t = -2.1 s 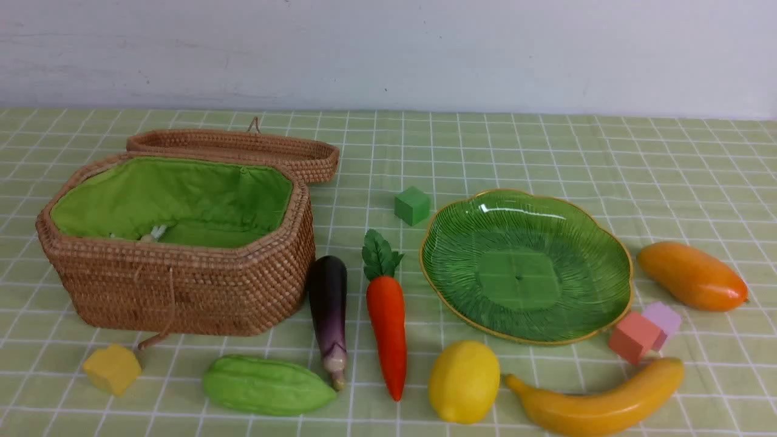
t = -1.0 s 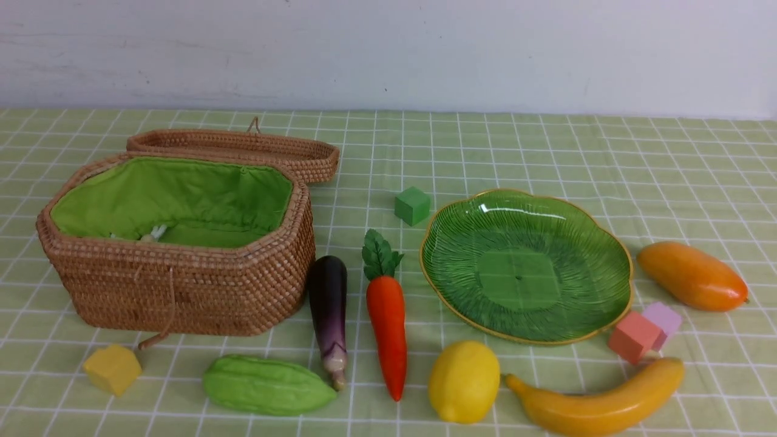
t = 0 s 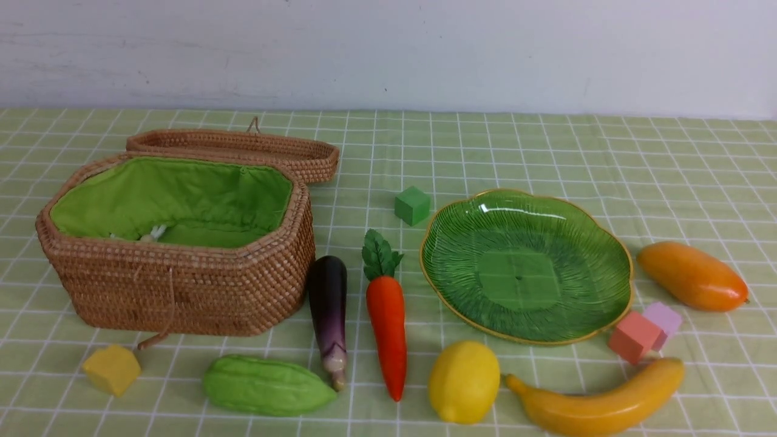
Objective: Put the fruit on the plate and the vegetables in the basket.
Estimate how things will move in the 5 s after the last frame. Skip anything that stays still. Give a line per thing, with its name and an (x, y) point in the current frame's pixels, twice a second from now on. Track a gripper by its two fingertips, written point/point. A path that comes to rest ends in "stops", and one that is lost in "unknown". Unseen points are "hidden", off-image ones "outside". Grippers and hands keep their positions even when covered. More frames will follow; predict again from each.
green bitter gourd: (267, 385) (267, 385) (267, 385) (267, 385) (267, 385) (264, 380) (262, 368) (261, 355) (228, 273) (173, 162) (156, 164)
robot's left gripper: outside (27, 331)/(27, 331) (169, 361)/(169, 361) (233, 380)/(234, 382) (269, 368)/(280, 417) (271, 359)/(279, 407) (276, 367)/(280, 411) (261, 391)/(269, 434) (231, 201)/(247, 248) (157, 143)/(172, 183) (158, 139)/(176, 176)

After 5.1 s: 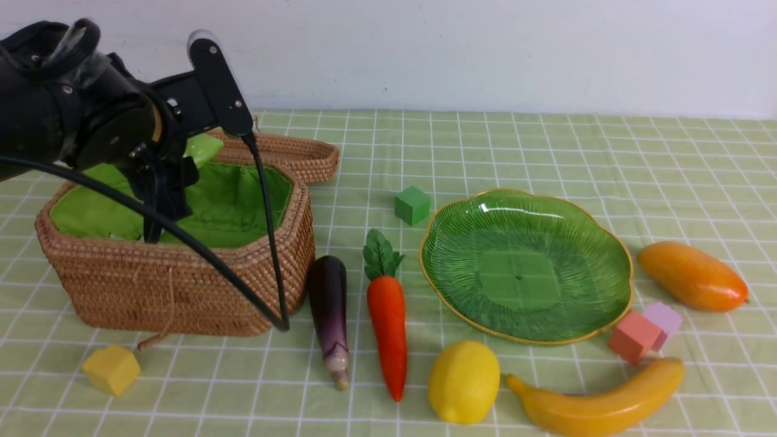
purple eggplant: (330, 317) (330, 317) (330, 317) (330, 317) (330, 317) (330, 317) (328, 316) (290, 256) (242, 182) (210, 157) (202, 208)
robot's left gripper: (156, 131)/(177, 174) (153, 140)/(194, 171) (329, 348)/(331, 349) (322, 343)/(369, 343) (317, 346)/(359, 350) (313, 350)/(353, 354) (318, 353)/(343, 356) (329, 320)/(357, 324) (234, 170)/(257, 191) (130, 170)/(146, 192) (116, 156)/(155, 200)

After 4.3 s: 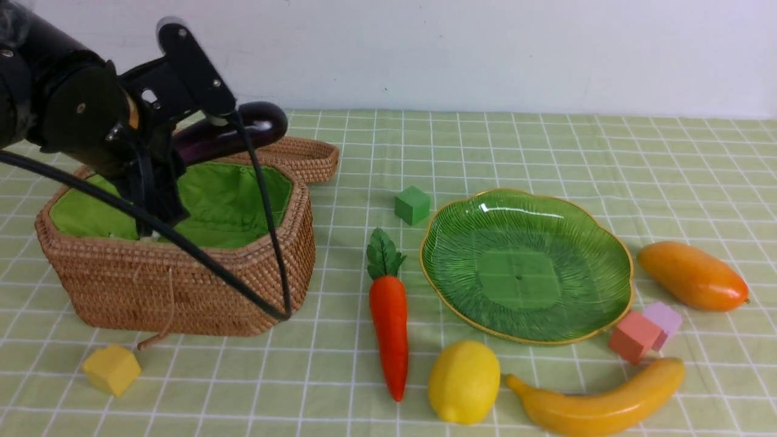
purple eggplant: (214, 137) (205, 188) (197, 238) (197, 238) hidden hidden hidden hidden hidden (197, 238) (197, 238)
carrot with green leaves: (388, 313) (388, 313) (388, 313) (388, 313) (388, 313) (388, 313) (388, 313) (398, 303) (374, 256) (287, 163) (192, 145)
robot's left gripper: (150, 157)/(166, 181) (124, 164)/(150, 197) (148, 156)/(188, 175) (348, 329)/(356, 332) (389, 328)/(434, 341) (383, 334)/(426, 350) (368, 326)/(409, 342) (379, 324)/(405, 334) (347, 276)/(377, 286) (260, 160)/(284, 190) (149, 166)/(165, 195)

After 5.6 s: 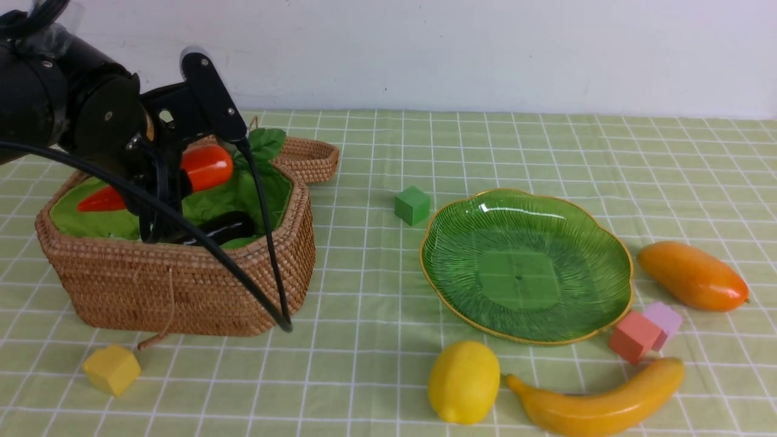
carrot with green leaves: (186, 172) (192, 232) stops
yellow lemon: (464, 381) (464, 381) (464, 381) (464, 381) (464, 381) (466, 379) (467, 377) (464, 375) (462, 365) (487, 319) (529, 260)
robot's left gripper: (159, 170)/(174, 198) (149, 159)/(183, 209) (162, 127)/(179, 136) (222, 209)/(222, 209) (197, 329)/(197, 329) (221, 373)/(221, 373) (223, 424)/(223, 424) (223, 428)/(223, 428) (223, 428)/(223, 428) (210, 306)/(210, 306) (198, 261)/(198, 261)
robot's right gripper: outside outside outside outside (659, 339)/(663, 338) (497, 368)/(528, 364) (435, 374)/(505, 372) (432, 375)/(493, 373) (419, 391)/(481, 387) (491, 256)/(551, 256) (501, 250)/(556, 250)

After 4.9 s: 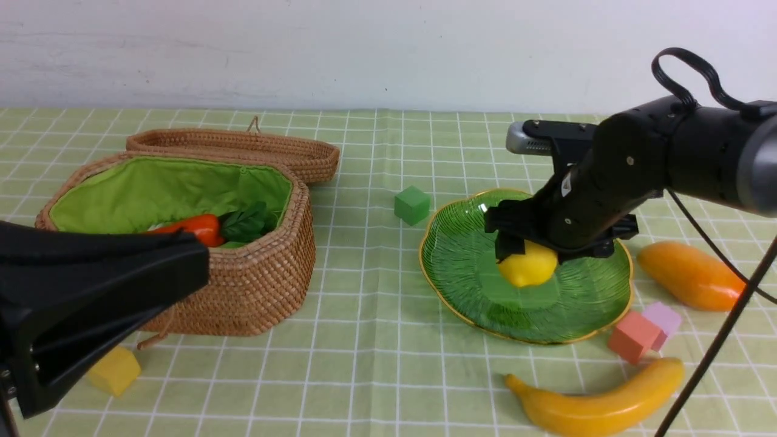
yellow banana: (597, 405) (597, 405) (597, 405) (609, 409) (620, 412) (624, 397) (597, 309) (563, 250) (517, 236) (464, 259) (485, 272)
robot's left gripper: (198, 260)/(198, 260) (204, 283)/(205, 283) (224, 402)/(224, 404) (227, 412)/(227, 414) (228, 412)/(229, 416) (228, 411)/(230, 416) (224, 363)/(226, 369) (185, 213)/(188, 218) (192, 230)/(195, 236) (198, 250)/(203, 256) (219, 328)/(223, 336)
robot's right gripper: (502, 249)/(555, 250) (539, 214)/(596, 211) (652, 388)/(665, 367) outside/(614, 378) outside/(603, 405) outside/(617, 420) (610, 418)/(617, 381) (507, 233)/(531, 217) (474, 219)/(500, 211) (484, 214)/(532, 199) (711, 242)/(747, 235)

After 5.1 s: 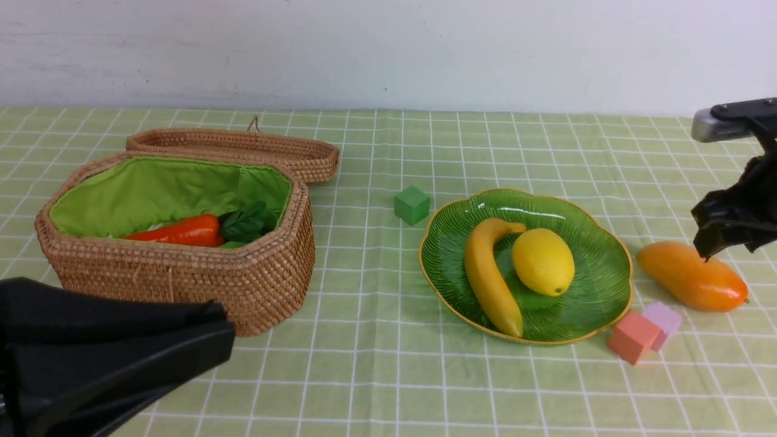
yellow lemon: (543, 261) (543, 261) (543, 261) (543, 261) (543, 261) (538, 259) (515, 249) stops
orange mango: (693, 276) (696, 274) (696, 271) (670, 256) (629, 235) (592, 222) (571, 245) (567, 250) stops
robot's left gripper: (219, 329)/(223, 337) (219, 330)/(223, 340) (219, 330)/(224, 341) (212, 299)/(217, 308) (174, 192)/(181, 201) (182, 212)/(191, 222) (182, 212)/(191, 224) (175, 237)/(182, 245) (78, 349)/(78, 349) (83, 355)/(83, 355) (83, 355)/(83, 355)
robot's right gripper: (699, 248)/(742, 240) (676, 289)/(727, 271) (670, 296)/(715, 281) (652, 209)/(704, 212) (554, 218)/(599, 212) (556, 231)/(610, 231) (569, 241)/(616, 240) (758, 175)/(765, 175) outside outside outside

